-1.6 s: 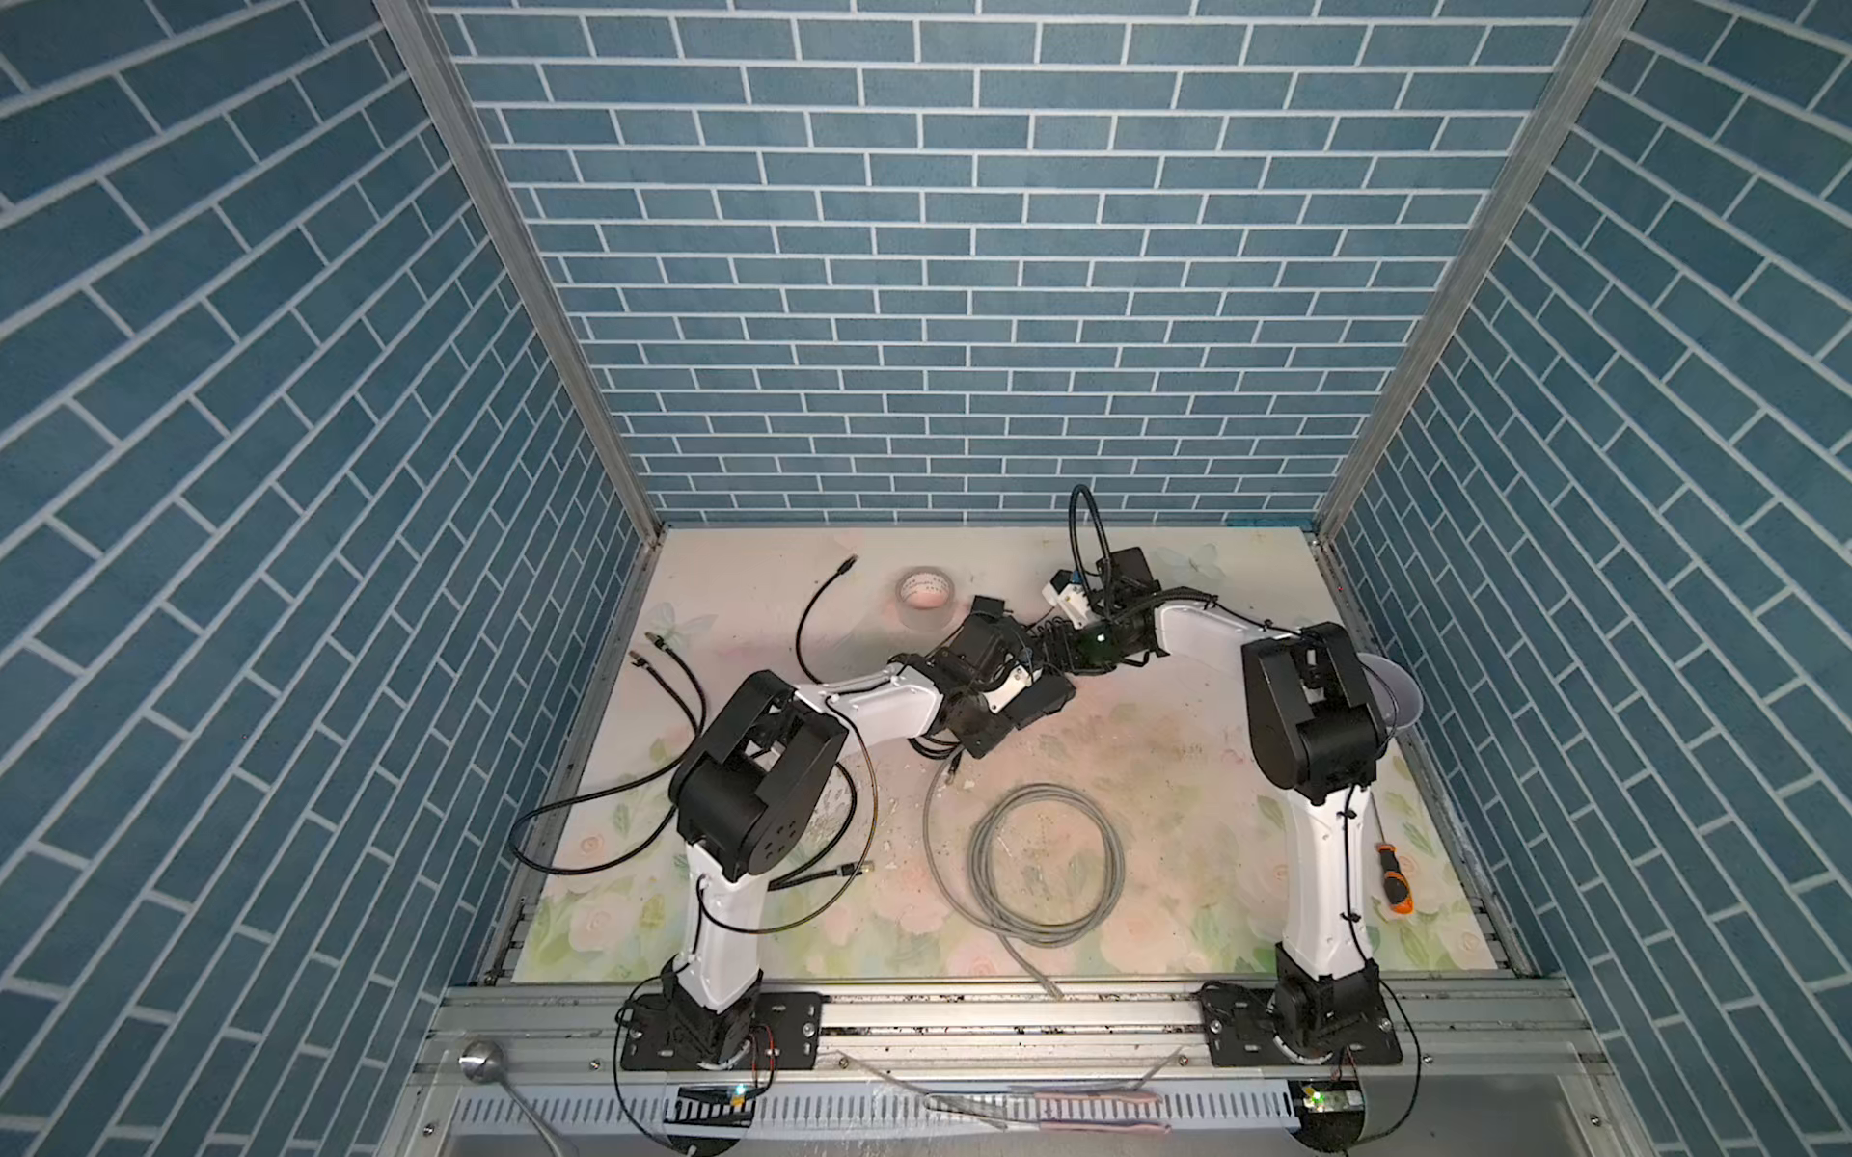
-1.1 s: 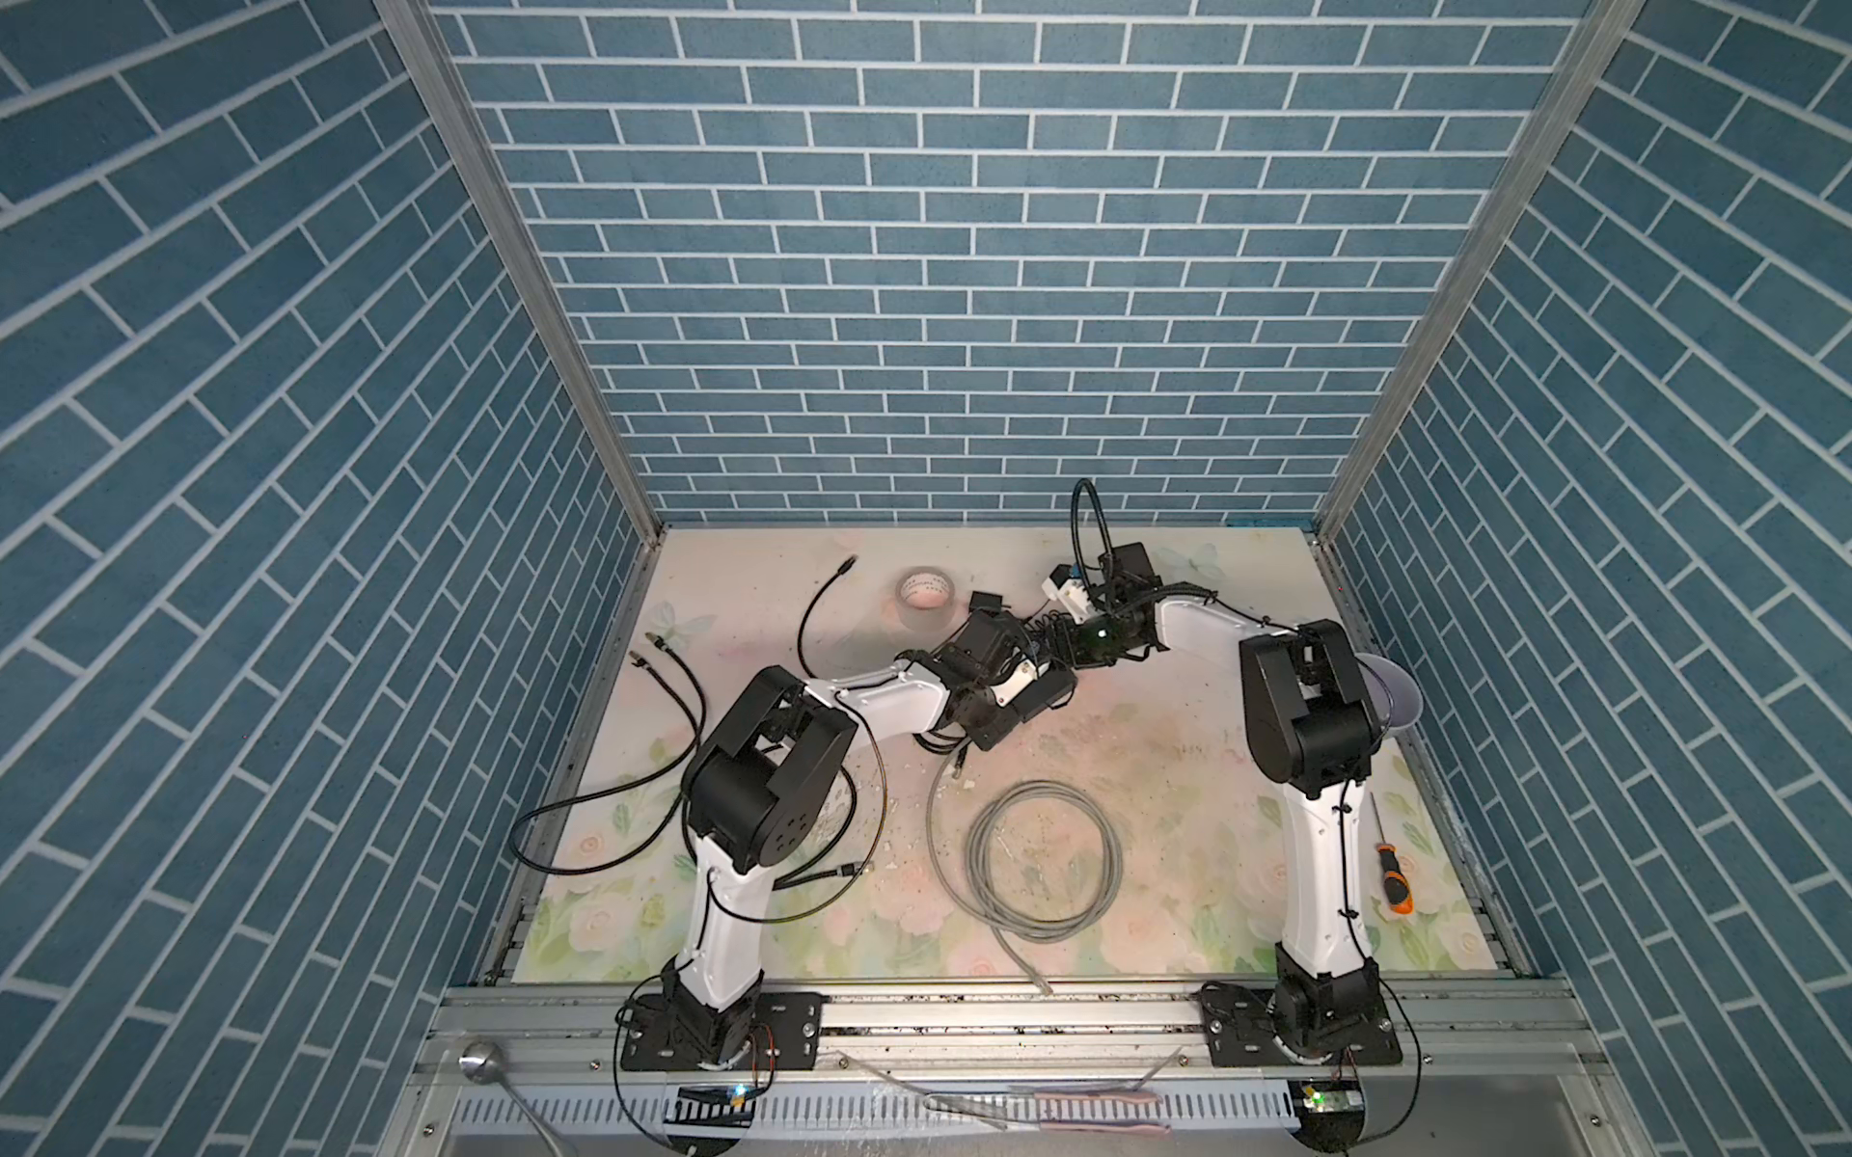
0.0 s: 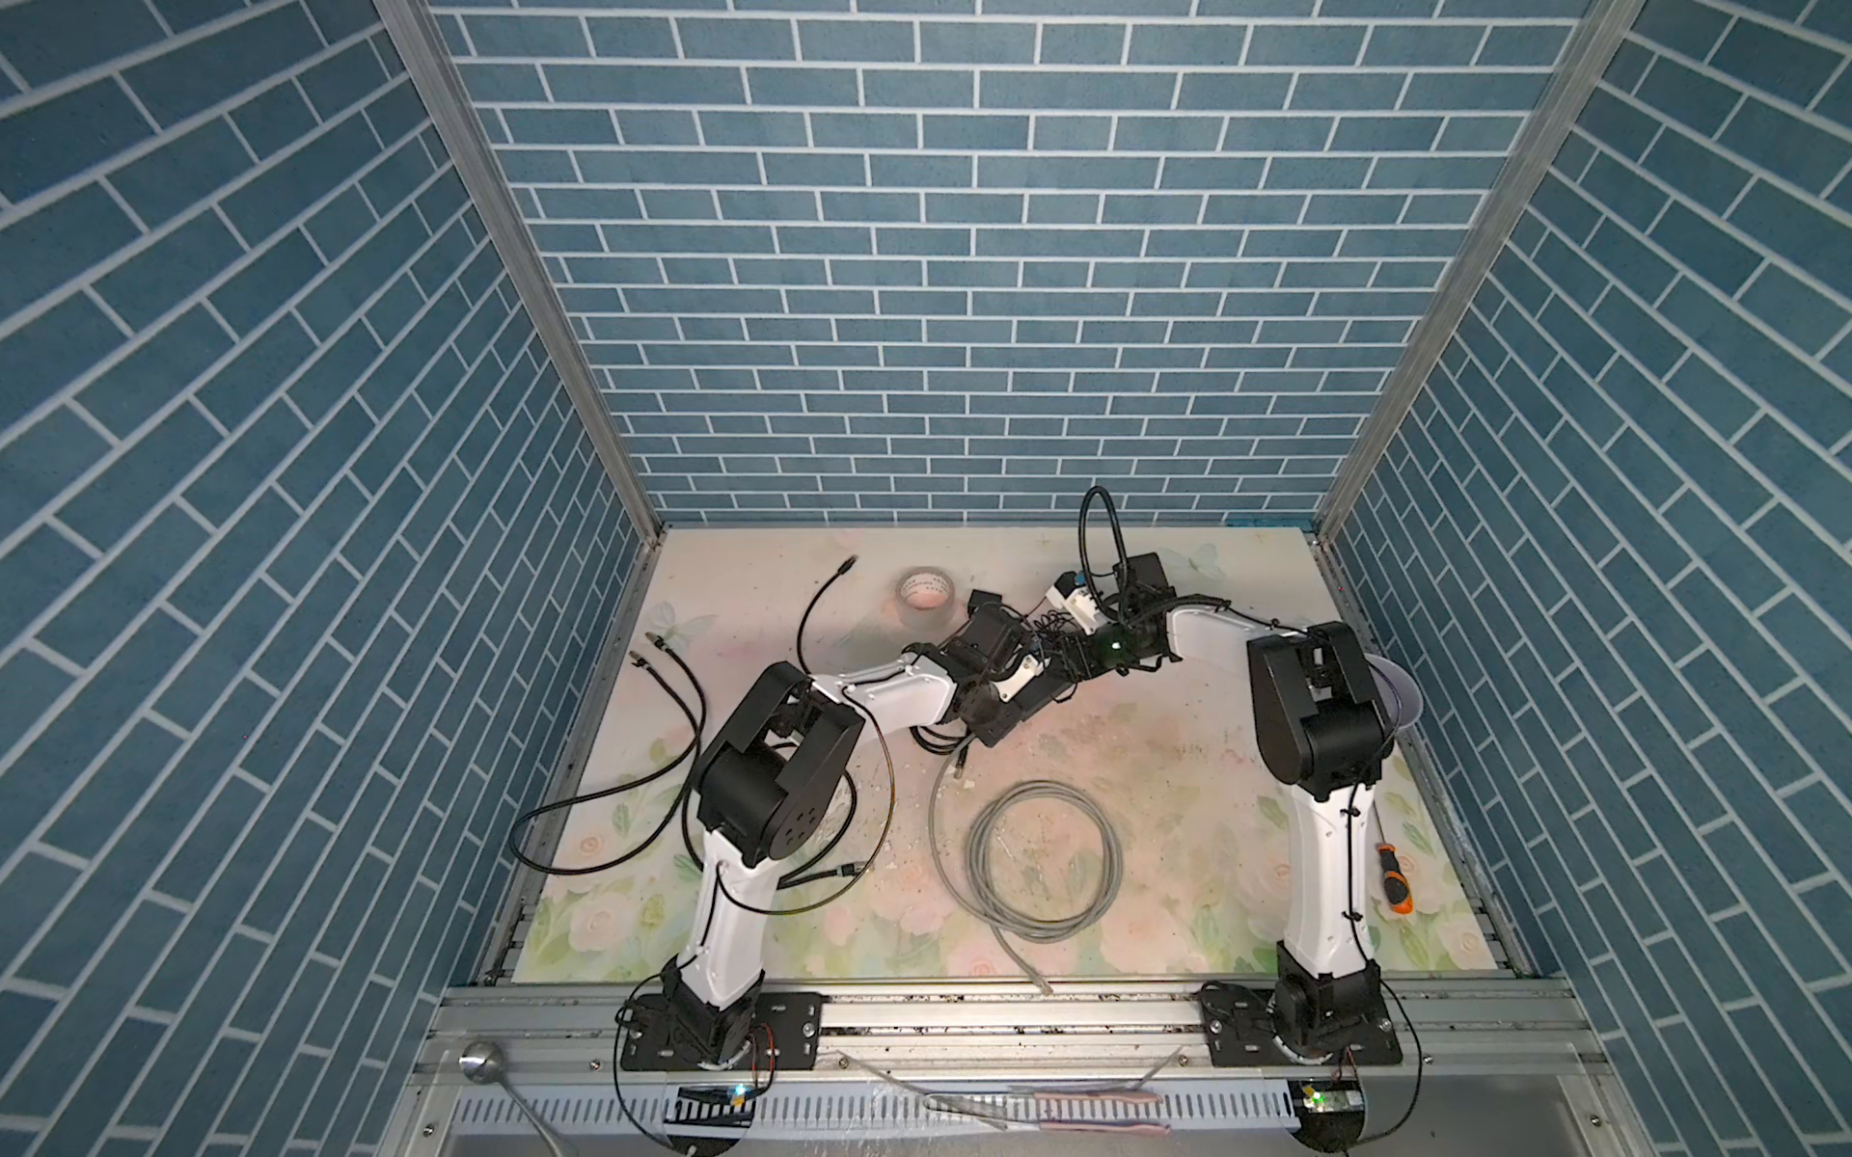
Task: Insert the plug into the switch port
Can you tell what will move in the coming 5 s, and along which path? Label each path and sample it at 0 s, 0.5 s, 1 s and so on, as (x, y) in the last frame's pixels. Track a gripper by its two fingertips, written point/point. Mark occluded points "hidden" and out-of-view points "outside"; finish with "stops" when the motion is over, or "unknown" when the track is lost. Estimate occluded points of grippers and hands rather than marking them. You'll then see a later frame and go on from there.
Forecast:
robot's left gripper: (1003, 710)/(1005, 712) (1005, 711)/(1007, 713) (1006, 712)/(1007, 713) (1006, 712)/(1007, 714) (1006, 712)/(1007, 714) (1005, 711)/(1007, 713) (997, 683)/(1007, 694) (893, 667)/(912, 671) (856, 822)/(879, 829) (846, 857)/(875, 866) (840, 866)/(871, 878)
robot's right gripper: (1031, 682)/(1046, 676) (1033, 684)/(1047, 677) (1034, 685)/(1047, 677) (1034, 685)/(1047, 677) (1033, 686)/(1047, 677) (1041, 685)/(1060, 679) (1059, 688)/(1085, 693) (1068, 688)/(1097, 694) (1071, 689)/(1100, 695) (1068, 697)/(1097, 702) (1063, 703)/(1095, 708)

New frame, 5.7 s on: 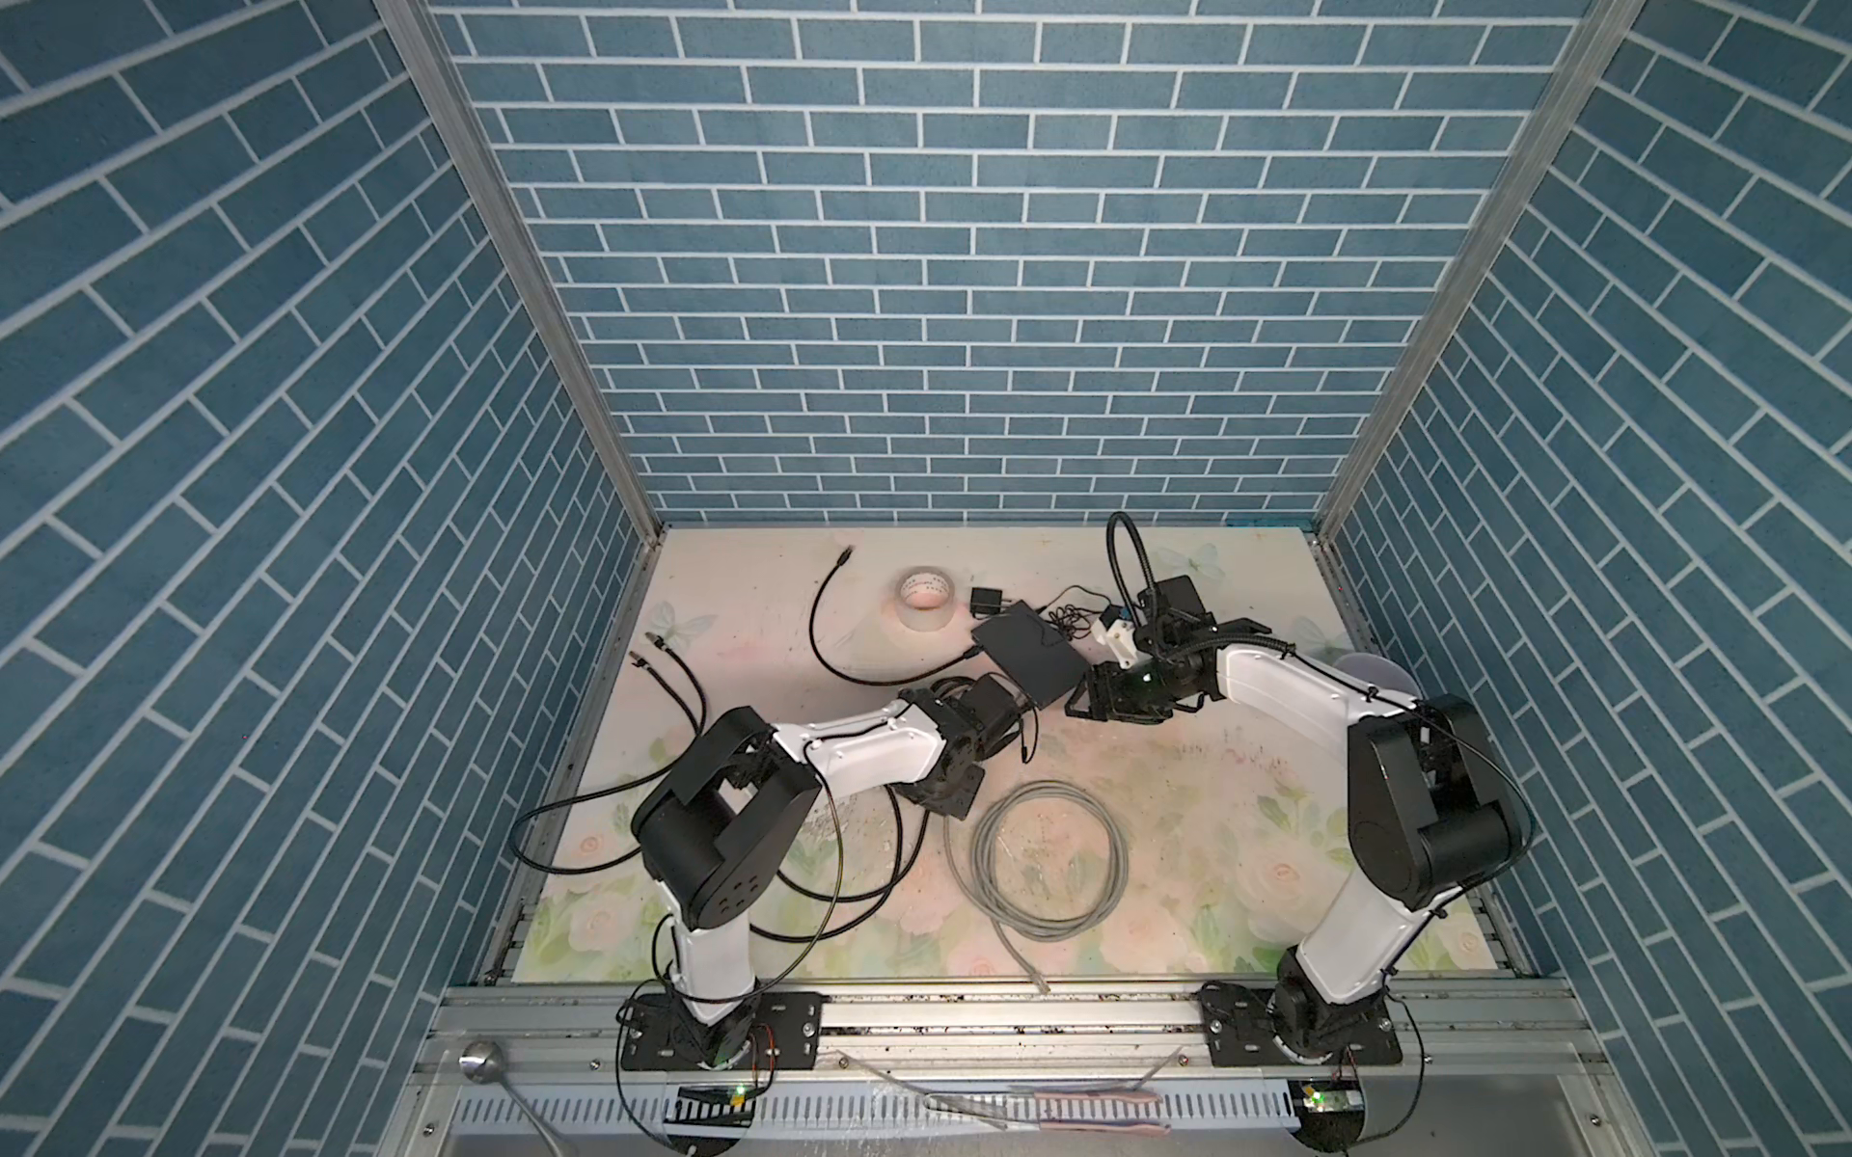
long black cable: (839, 850) (842, 848) (842, 848) (847, 822) (854, 790) stops
robot's left gripper: (929, 792)/(939, 797) (911, 763)/(938, 778) (922, 794)/(940, 802) (925, 766)/(926, 766) (944, 737)/(946, 737) stops
robot's right gripper: (1067, 711)/(1100, 715) (1066, 709)/(1099, 713) (1068, 706)/(1100, 709) (1036, 716)/(1067, 719) (985, 669)/(999, 673) (953, 695)/(966, 705) (951, 704)/(963, 713) (940, 707)/(947, 714) stops

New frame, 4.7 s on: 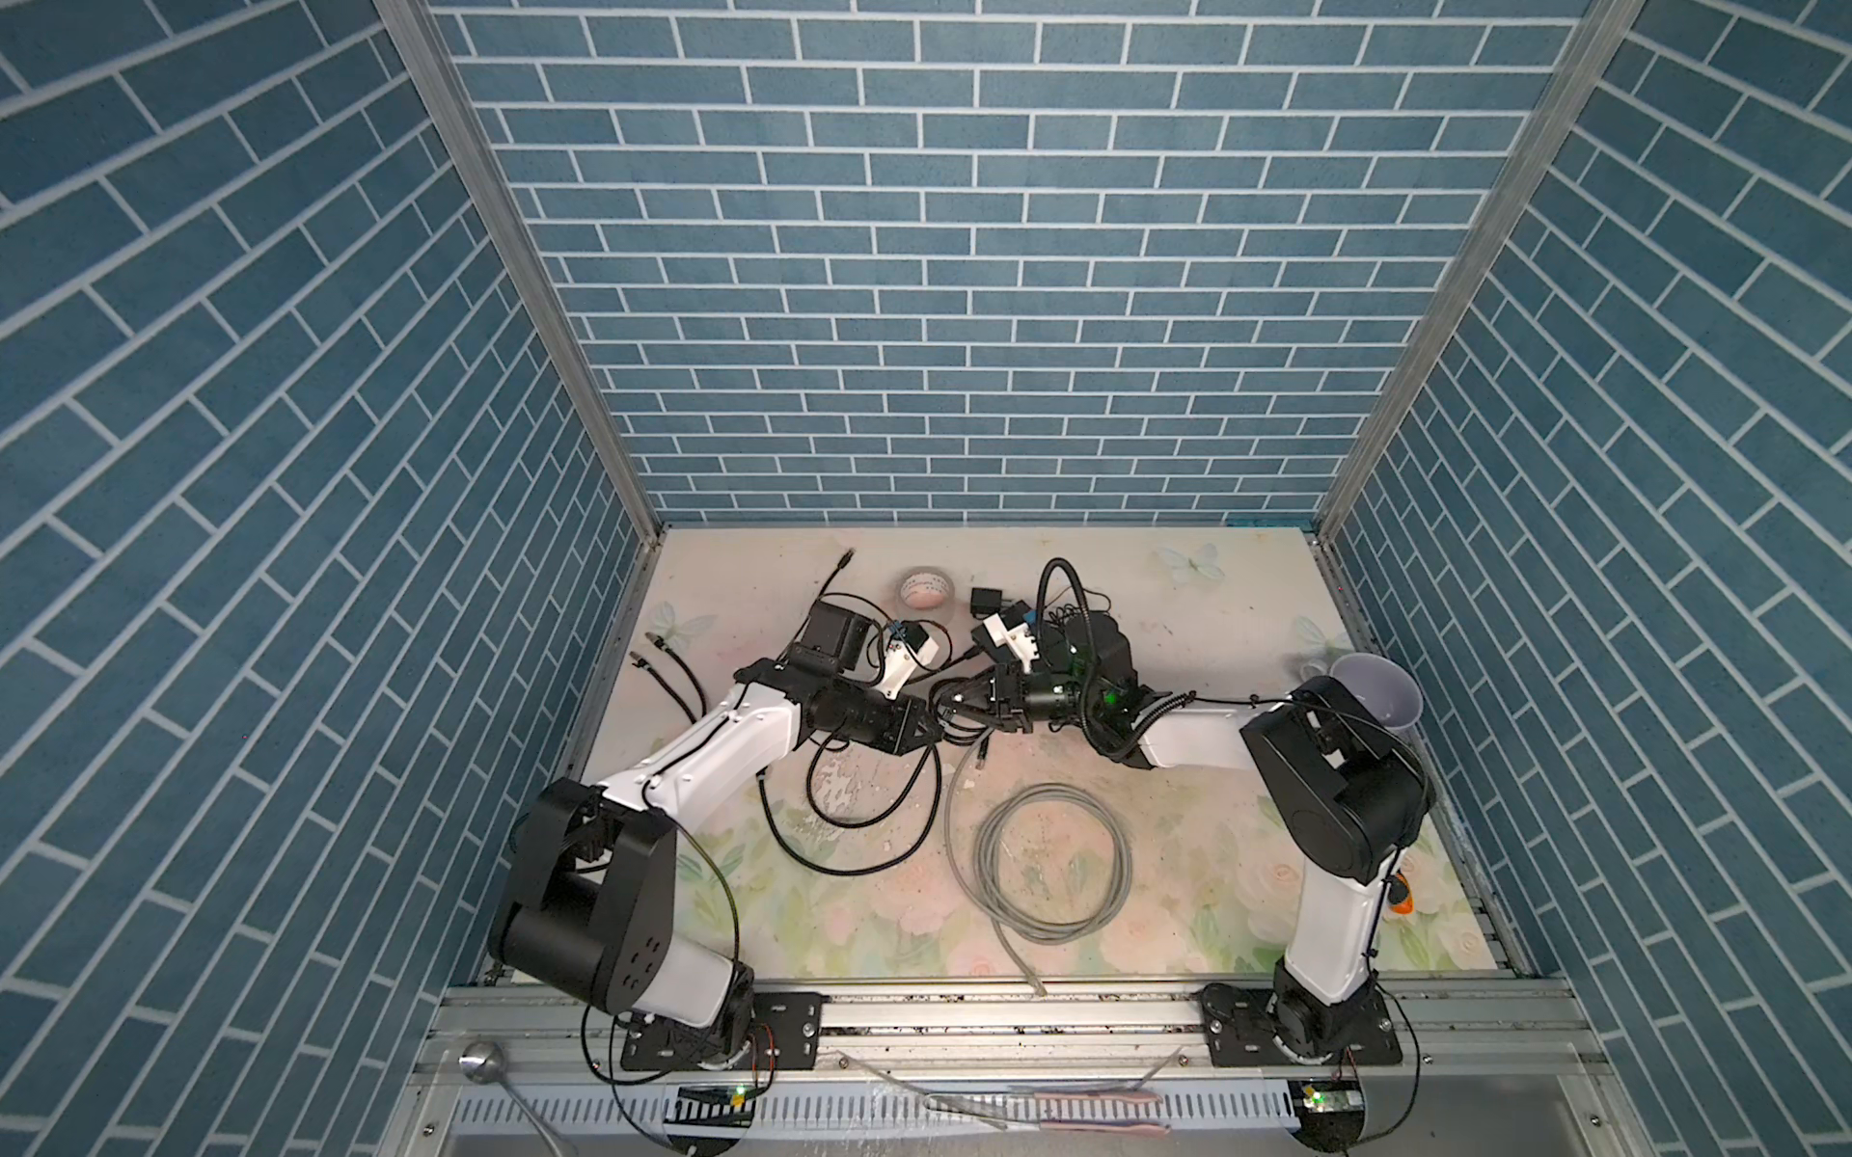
robot's left gripper: (941, 734)/(942, 734) (940, 731)/(942, 731) (915, 721)/(934, 728) (923, 733)/(946, 747) (940, 725)/(960, 738) (954, 733)/(959, 737) (962, 753)/(967, 757) stops
robot's right gripper: (942, 700)/(946, 707) (947, 701)/(947, 701) (948, 704)/(949, 706) (955, 709)/(957, 711) (954, 712)/(956, 714) (960, 712)/(964, 717) (980, 704)/(990, 714) (970, 713)/(975, 719) (966, 725)/(970, 729) stops

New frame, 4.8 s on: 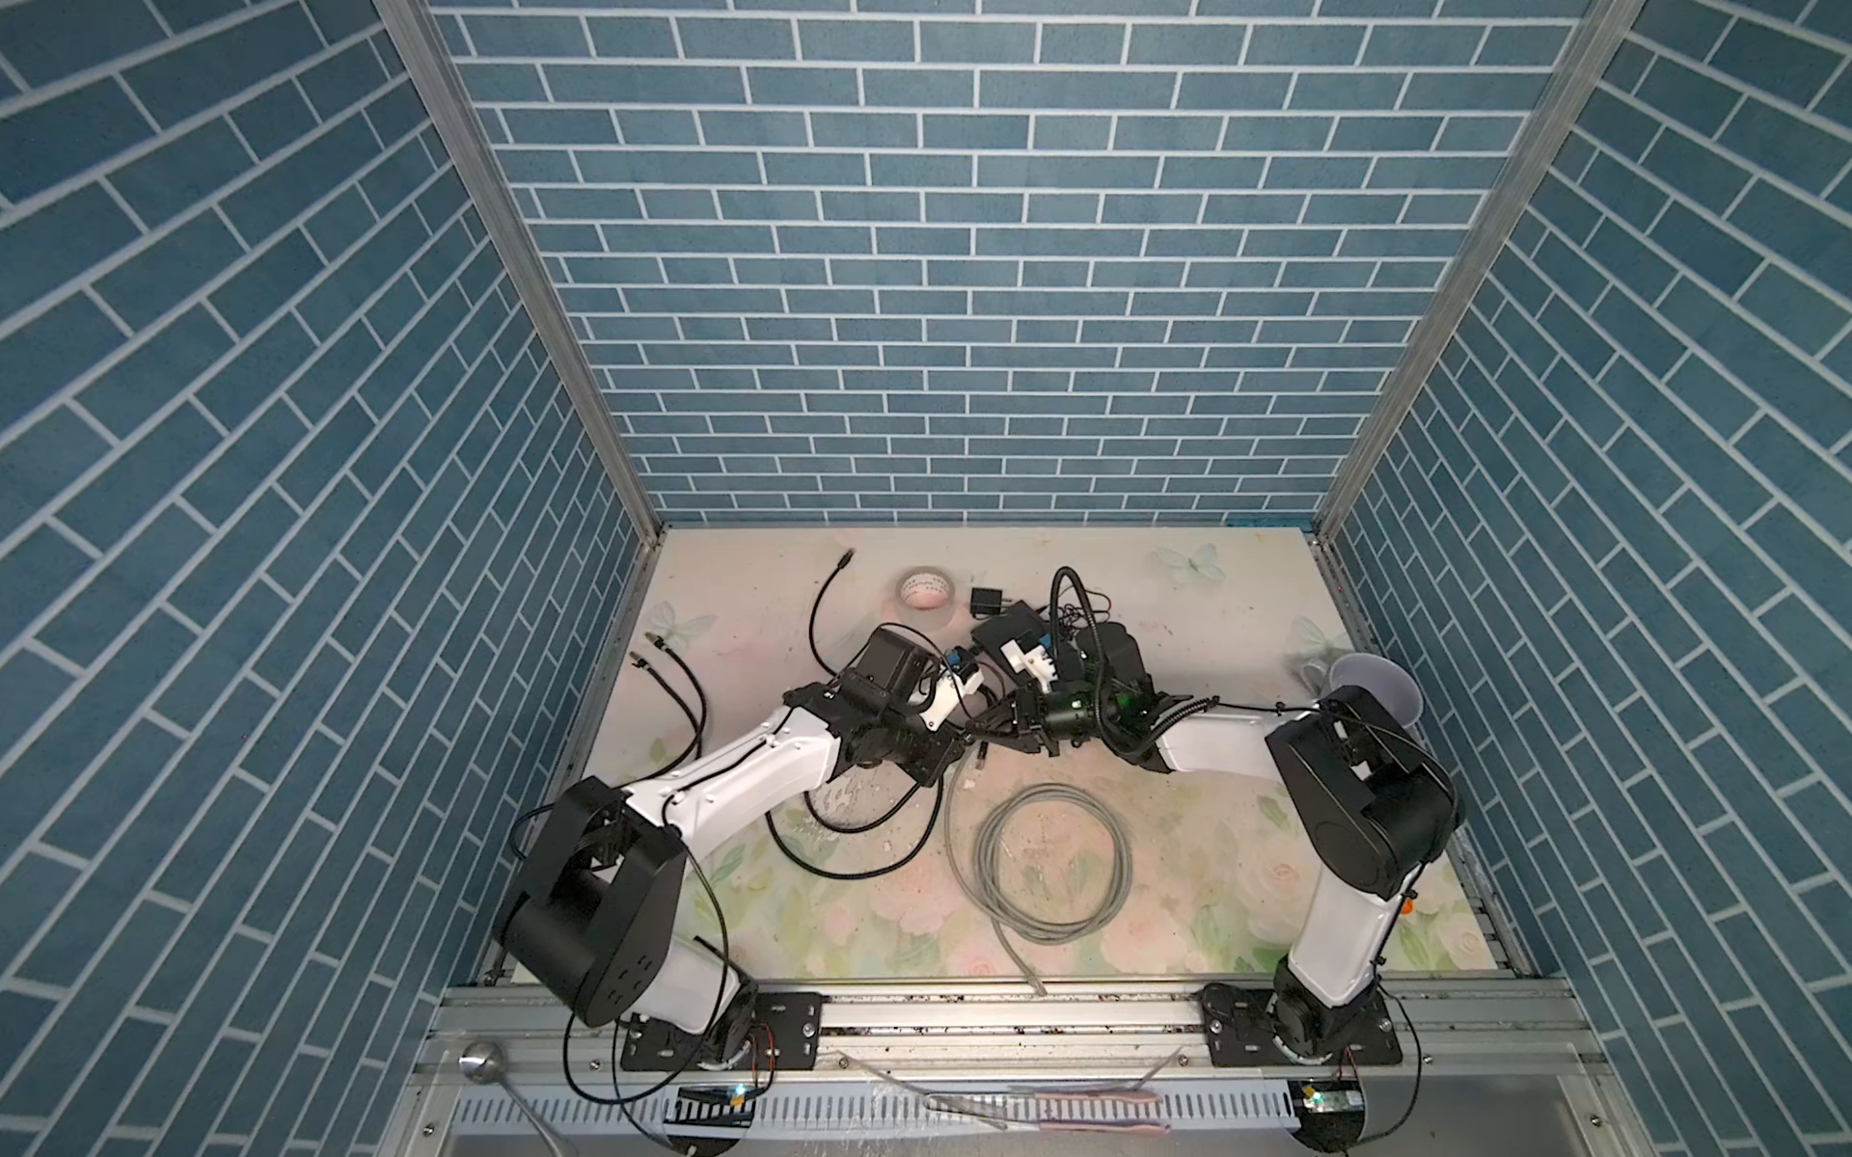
long black cable: (862, 798) (862, 797) (862, 795) (862, 795) (861, 783) (860, 757) (861, 748) stops
robot's left gripper: (954, 746)/(963, 753) (944, 740)/(960, 752) (952, 738)/(964, 747) (955, 738)/(961, 743) (955, 734)/(959, 738) (964, 700)/(968, 704) (988, 694)/(992, 698) stops
robot's right gripper: (967, 730)/(969, 732) (965, 723)/(967, 725) (965, 723)/(966, 725) (965, 724)/(966, 725) (979, 708)/(986, 719) (1048, 636)/(1071, 646) (1067, 650)/(1096, 656) (1049, 648)/(1075, 652) (1042, 645)/(1063, 648) (1038, 658)/(1055, 661) (1041, 674)/(1056, 672)

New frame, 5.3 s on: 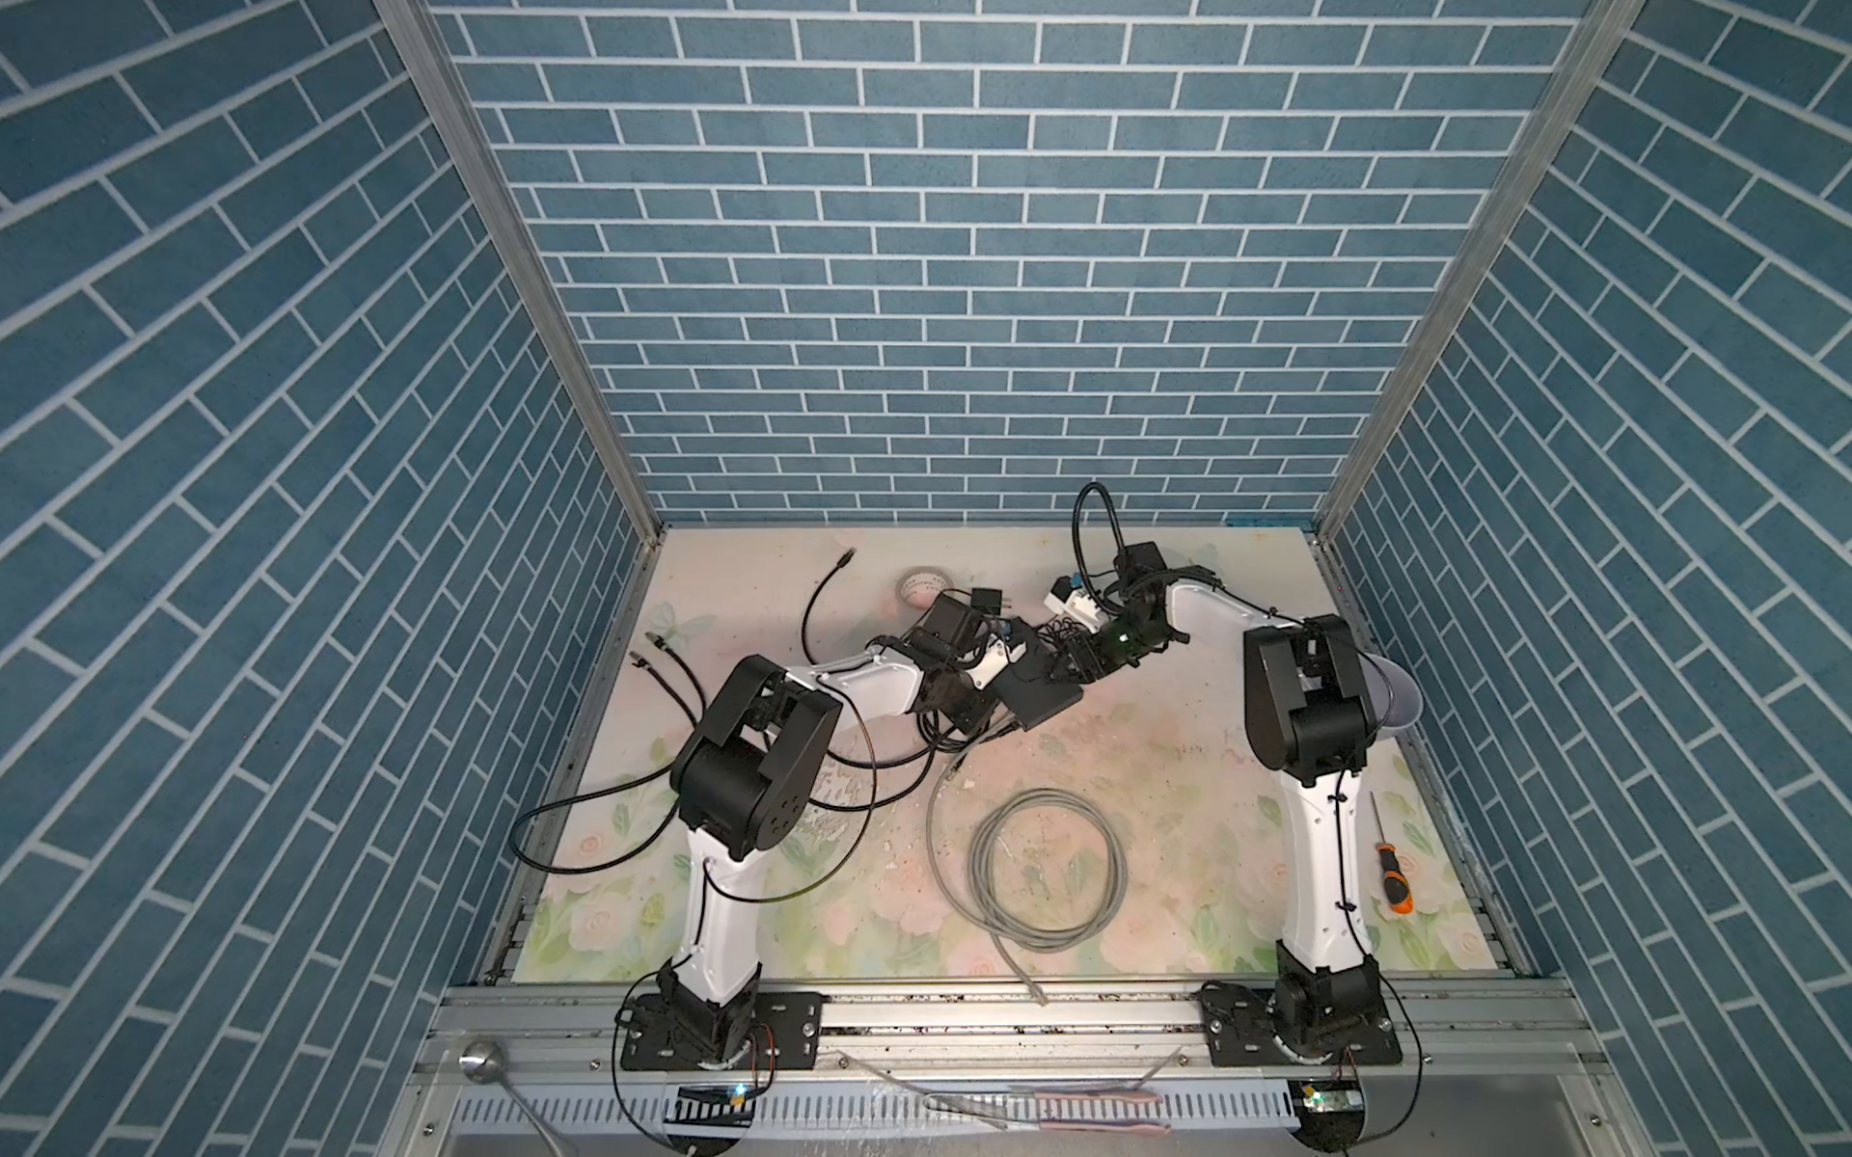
coiled grey cable: (1030, 865) (1027, 868) (1027, 868) (1027, 868) (1027, 868) (1027, 867) (1046, 852) (1070, 837) stops
robot's left gripper: (993, 704)/(997, 708) (995, 709)/(1000, 713) (996, 709)/(1000, 713) (990, 707)/(996, 712) (952, 665)/(975, 678) (986, 810)/(1013, 832) (1018, 800)/(1026, 804) (992, 722)/(1025, 729) (722, 660)/(755, 647) (685, 667)/(705, 653) (686, 659)/(703, 645)
robot's right gripper: (1041, 685)/(1054, 680) (1043, 690)/(1054, 684) (1043, 690)/(1054, 683) (1039, 676)/(1060, 676) (1088, 654)/(1120, 664) (1123, 716)/(1158, 730) (1122, 712)/(1158, 726) (1122, 708)/(1159, 722) (1122, 706)/(1157, 719) (1121, 715)/(1157, 728) (1107, 709)/(1143, 721)

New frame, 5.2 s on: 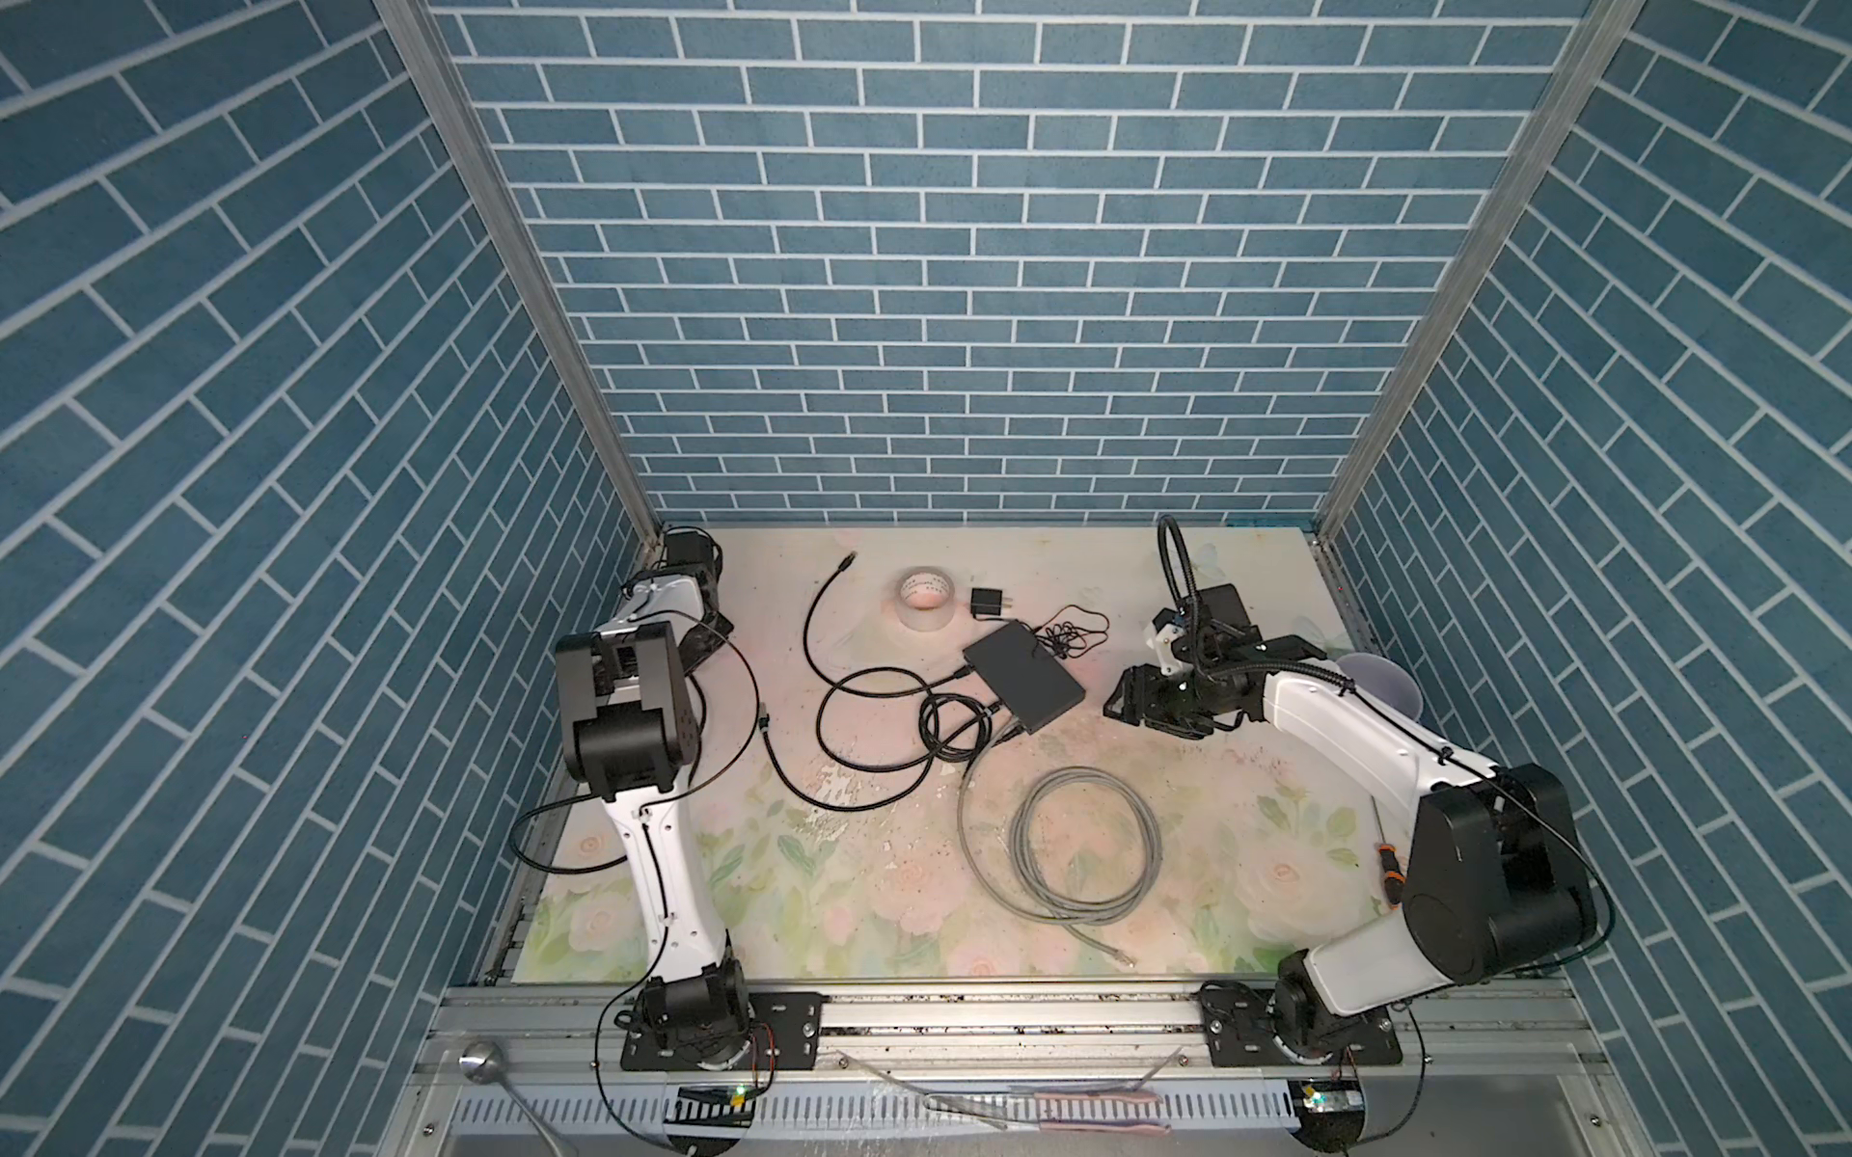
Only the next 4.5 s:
long black cable: (628, 775) (629, 773) (646, 758) (687, 739) (734, 736) (759, 735) (769, 735) (776, 735) stops
robot's left gripper: (679, 665)/(696, 649) (681, 658)/(688, 652) (700, 664)/(701, 663) (799, 631)/(800, 631) (887, 681)/(888, 681) (918, 702)/(920, 703) (928, 712)/(930, 713) (933, 716)/(934, 717) (930, 718)/(931, 719) (940, 695)/(957, 713)
robot's right gripper: (1107, 710)/(1143, 721) (1104, 708)/(1140, 720) (1109, 685)/(1145, 695) (1108, 681)/(1144, 692) (1010, 653)/(1037, 665) (975, 625)/(991, 639) (946, 651)/(958, 662) (946, 665)/(952, 670) (950, 669)/(953, 672) (964, 669)/(966, 673)

